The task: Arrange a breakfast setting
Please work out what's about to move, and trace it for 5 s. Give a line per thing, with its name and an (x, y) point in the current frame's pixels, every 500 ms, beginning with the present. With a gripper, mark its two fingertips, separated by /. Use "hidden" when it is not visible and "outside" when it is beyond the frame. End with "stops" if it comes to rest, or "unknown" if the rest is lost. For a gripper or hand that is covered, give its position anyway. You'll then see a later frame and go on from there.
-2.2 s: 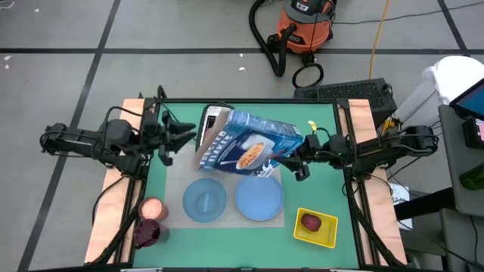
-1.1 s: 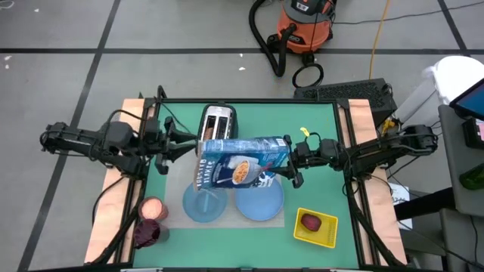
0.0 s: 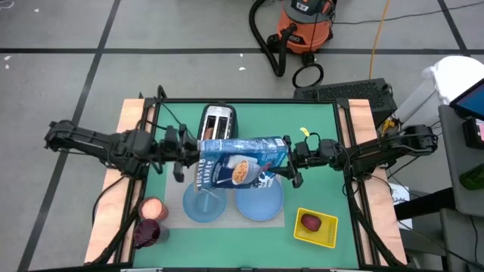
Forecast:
robot's left gripper: (212, 148)/(212, 153) (211, 161)/(211, 161) (208, 169)/(208, 169) stops

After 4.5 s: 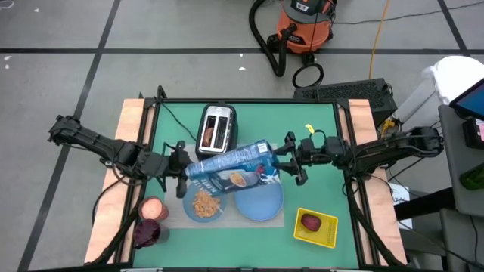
blue cereal box: (233, 168) (233, 168) (233, 167) (233, 167) (233, 168) (233, 168) (232, 168) (231, 172) (229, 176) stops
blue bowl: (205, 200) (205, 200) (205, 200) (205, 200) (205, 200) (205, 200) (205, 200) (205, 200) (201, 203) (196, 208) (194, 210)
blue plate: (259, 197) (259, 197) (259, 197) (259, 197) (259, 197) (259, 197) (259, 197) (259, 197) (260, 193) (263, 187) (267, 184)

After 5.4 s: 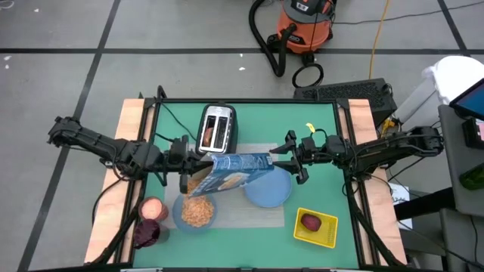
blue cereal box: (228, 173) (229, 172) (226, 167) (220, 152) (222, 142) (228, 136) (235, 133) (242, 130) (244, 124) (247, 118) (247, 113)
robot's left gripper: (214, 162)/(214, 162) (215, 158)/(215, 158) (210, 151)/(210, 151) (204, 134)/(204, 134) (203, 120)/(203, 120) (215, 115)/(215, 115) (226, 114)/(226, 114) (232, 113)/(232, 113) (233, 111)/(233, 111) (230, 108)/(233, 108) (227, 100)/(231, 101)
robot's right gripper: (272, 162)/(270, 152) (272, 162)/(270, 153) (273, 157)/(271, 147) (273, 156)/(271, 146) (273, 156)/(271, 146) (270, 144)/(271, 135) (266, 132)/(269, 125) (262, 131)/(265, 125) (254, 134)/(258, 128) stops

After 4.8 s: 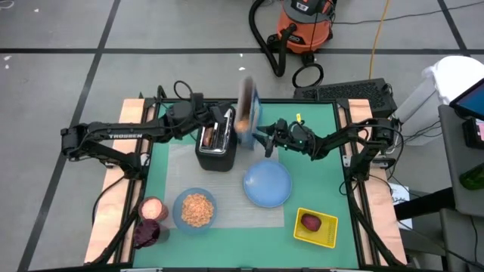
robot's left gripper: (227, 102)/(231, 103) (227, 100)/(231, 102) (214, 96)/(219, 100) (200, 119)/(205, 124) (207, 132)/(212, 137) (207, 133)/(212, 138) (207, 133)/(210, 136) (206, 128)/(208, 130) (202, 124)/(204, 126) (209, 109)/(211, 113) (210, 98)/(216, 106)
robot's right gripper: (253, 133)/(256, 128) (253, 133)/(256, 127) (254, 136)/(256, 129) (272, 140)/(273, 133) (278, 142)/(278, 136) stops

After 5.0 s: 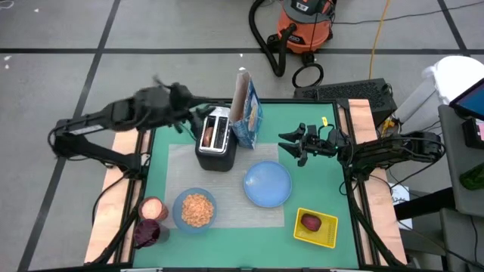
bagel half: (208, 138) (208, 138) (208, 138) (208, 138) (208, 138) (208, 138) (207, 137) (205, 137) (208, 138) (231, 150) (254, 170)
robot's left gripper: (210, 98)/(216, 106) (203, 123)/(211, 129) (204, 127)/(212, 133) (203, 129)/(211, 135) (204, 132)/(210, 136) (206, 133)/(208, 135) (206, 133)/(207, 134) (199, 129)/(201, 130) (198, 130)/(199, 131) (221, 141)/(222, 142) (246, 166)/(247, 167)

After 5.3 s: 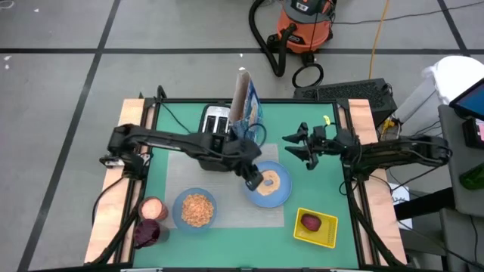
robot's left gripper: (259, 173)/(260, 175) (264, 177)/(265, 179) (264, 175)/(265, 177) (262, 171)/(266, 176) (262, 171)/(267, 177) (262, 171)/(267, 178) (259, 171)/(263, 179) (233, 159)/(237, 169) (227, 168)/(229, 178) stops
robot's right gripper: (285, 146)/(283, 138) (291, 144)/(289, 135) (290, 144)/(288, 136) (290, 144)/(288, 136) (290, 144)/(288, 136) (289, 145)/(287, 137) (288, 146)/(286, 137) (289, 153)/(284, 140) (289, 178)/(278, 164) (309, 220)/(302, 209) (315, 223)/(316, 211)

